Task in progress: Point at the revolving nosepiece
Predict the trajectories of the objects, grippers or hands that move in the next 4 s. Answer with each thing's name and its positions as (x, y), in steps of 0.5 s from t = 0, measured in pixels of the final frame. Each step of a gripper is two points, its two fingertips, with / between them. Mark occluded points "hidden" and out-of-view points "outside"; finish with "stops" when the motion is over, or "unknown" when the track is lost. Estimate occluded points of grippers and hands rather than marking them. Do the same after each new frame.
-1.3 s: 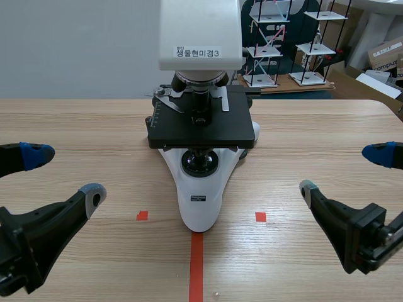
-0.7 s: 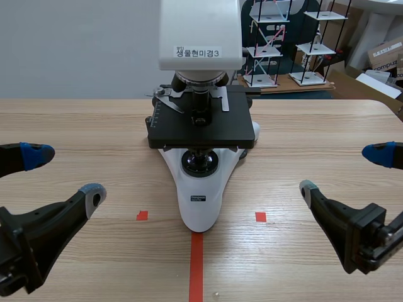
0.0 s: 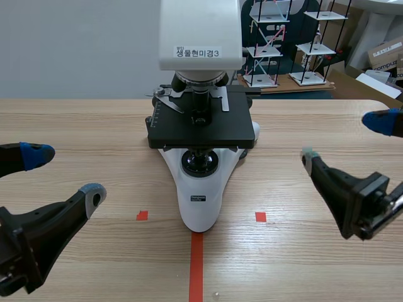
robot's right gripper: (318, 156)/(377, 122) (301, 101)/(305, 98) (272, 87)/(273, 86) (262, 83)/(262, 83) stops

